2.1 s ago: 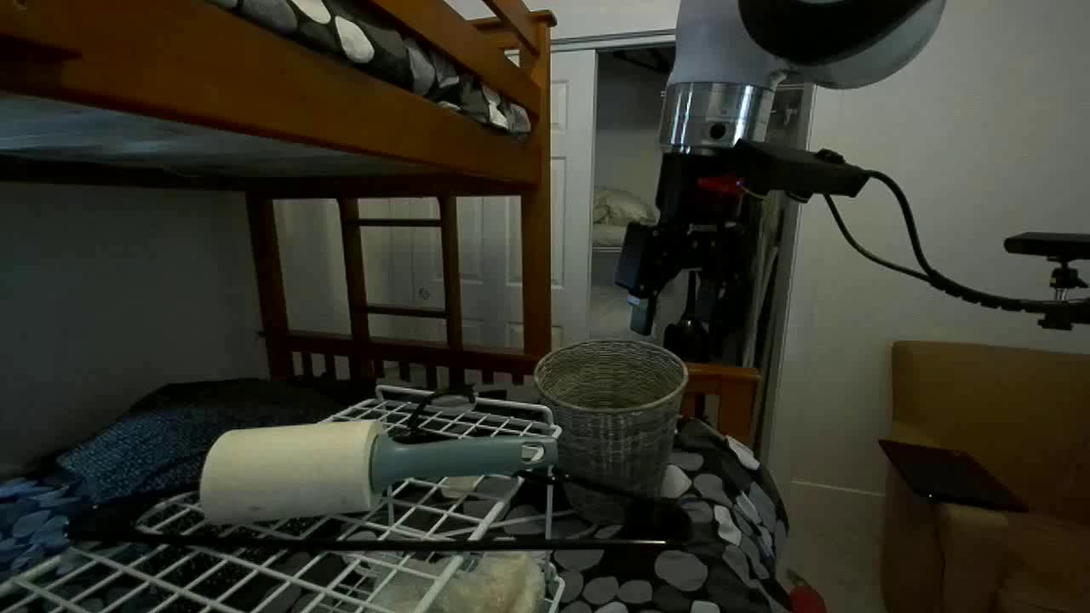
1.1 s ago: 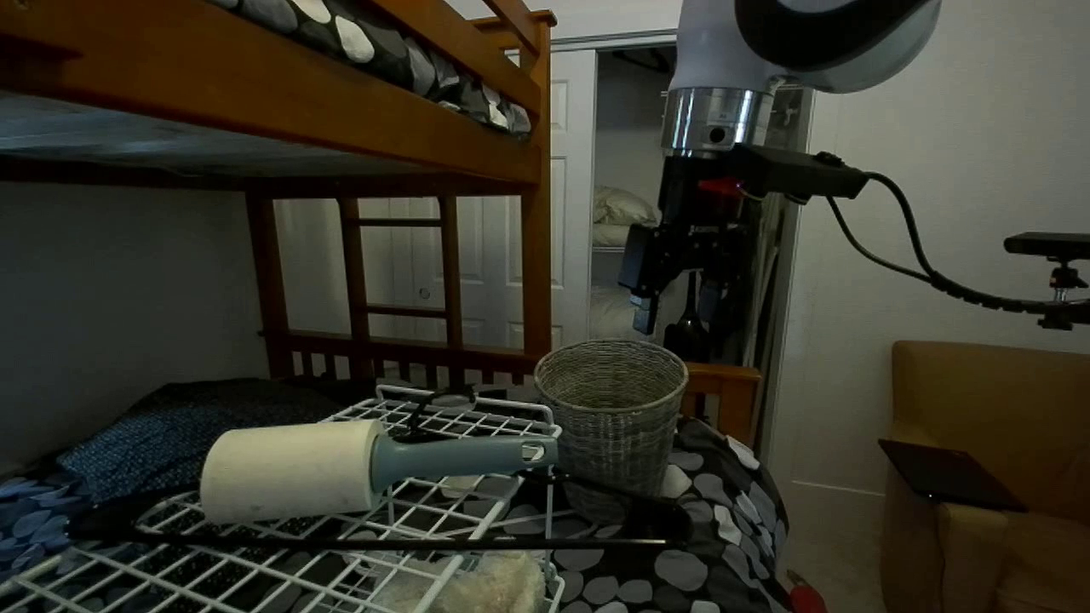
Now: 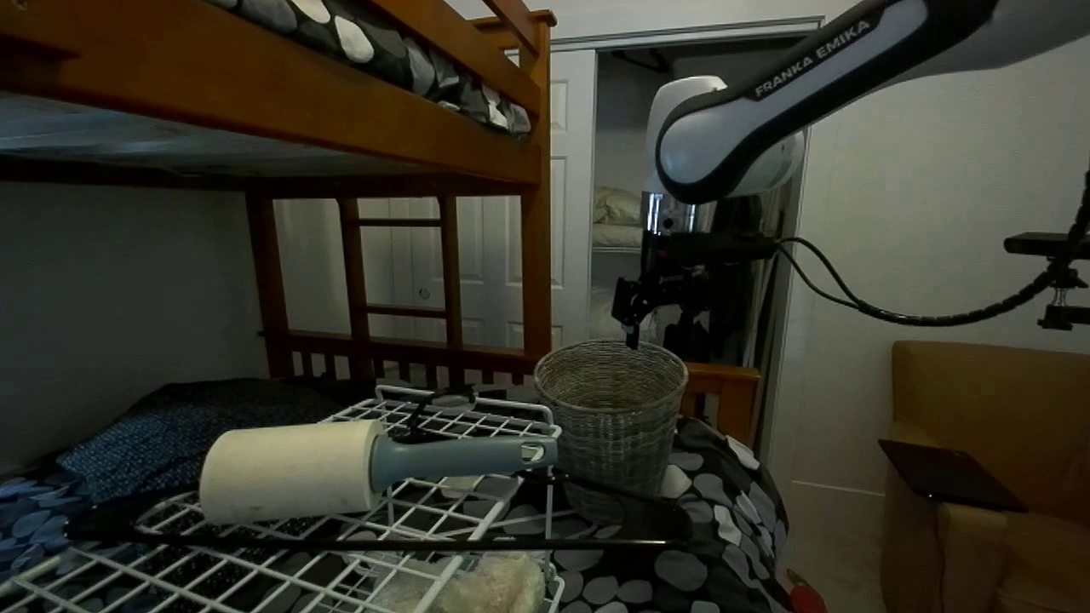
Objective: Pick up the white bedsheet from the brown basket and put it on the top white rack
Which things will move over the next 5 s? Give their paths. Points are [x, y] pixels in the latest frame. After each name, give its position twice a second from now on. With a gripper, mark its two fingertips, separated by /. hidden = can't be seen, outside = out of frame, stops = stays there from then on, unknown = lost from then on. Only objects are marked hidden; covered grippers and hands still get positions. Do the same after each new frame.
white bedsheet: hidden hidden hidden hidden hidden hidden hidden hidden hidden [615, 426] [610, 387]
gripper: [683, 339]/[635, 348] [657, 337]/[614, 348] [652, 338]/[609, 349] [641, 358]/[600, 370] [627, 382]/[590, 396] [629, 406]/[593, 423] [632, 424]/[597, 443] [624, 441]/[606, 451] [620, 436]/[617, 438] [617, 394]/[614, 396] [614, 330]/[611, 330]

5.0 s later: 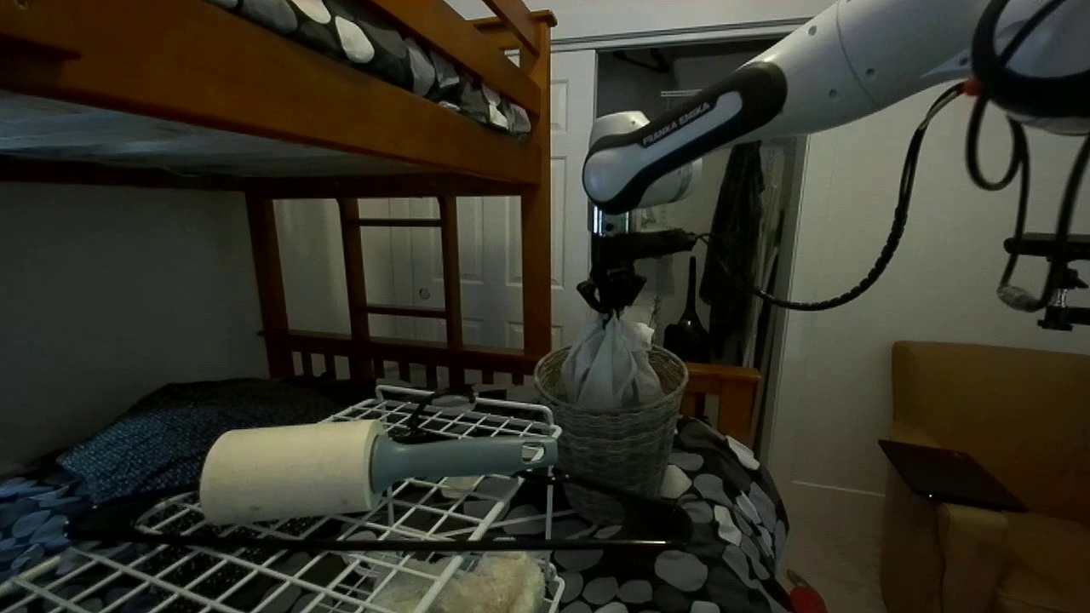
white bedsheet: [610, 387] [577, 342] [574, 335] [567, 311] [496, 249] [432, 206] [411, 193] [322, 199] [344, 265] [373, 339] [392, 367]
gripper: [614, 330]/[611, 330] [586, 260]/[583, 260] [583, 256]/[579, 256] [568, 222]/[565, 222] [513, 92]/[509, 91] outside outside outside [375, 70]/[371, 64] [421, 231]/[417, 230] [440, 284]/[437, 286]

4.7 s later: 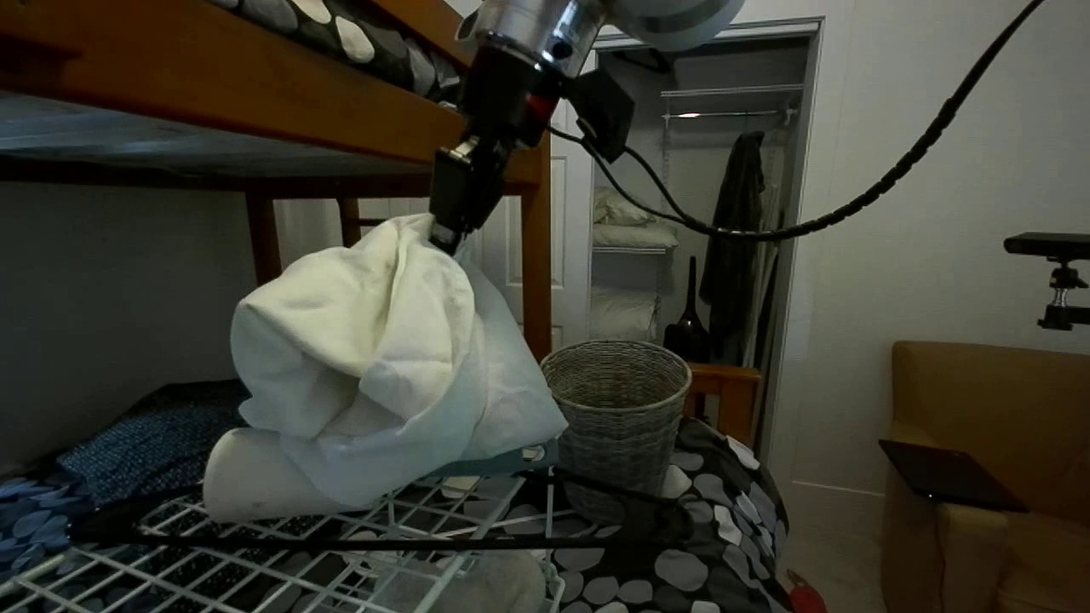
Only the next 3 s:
gripper: [440, 265]/[437, 266] [440, 299]/[436, 301] [441, 214]/[416, 220] [496, 100]/[475, 63] [650, 88]/[662, 28] [784, 211]/[788, 198] [808, 342]/[804, 375]

